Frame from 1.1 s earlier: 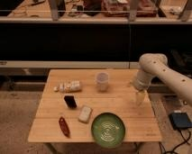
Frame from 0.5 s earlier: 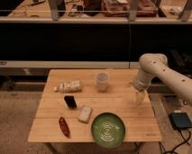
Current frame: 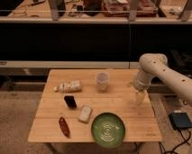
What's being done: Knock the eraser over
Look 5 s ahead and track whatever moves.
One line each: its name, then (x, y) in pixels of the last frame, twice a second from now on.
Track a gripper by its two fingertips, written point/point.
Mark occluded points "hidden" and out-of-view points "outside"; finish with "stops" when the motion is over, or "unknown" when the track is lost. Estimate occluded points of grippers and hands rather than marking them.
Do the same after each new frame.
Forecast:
robot's right gripper: (136, 104)/(127, 87) (136, 104)/(127, 87) (136, 104)/(127, 87) (135, 104)/(125, 87) (117, 113)/(100, 94) (114, 115)/(96, 97) (88, 118)/(82, 108) (72, 119)/(71, 118) (71, 117)/(70, 116) (71, 114)/(71, 112) (70, 97)/(70, 96)

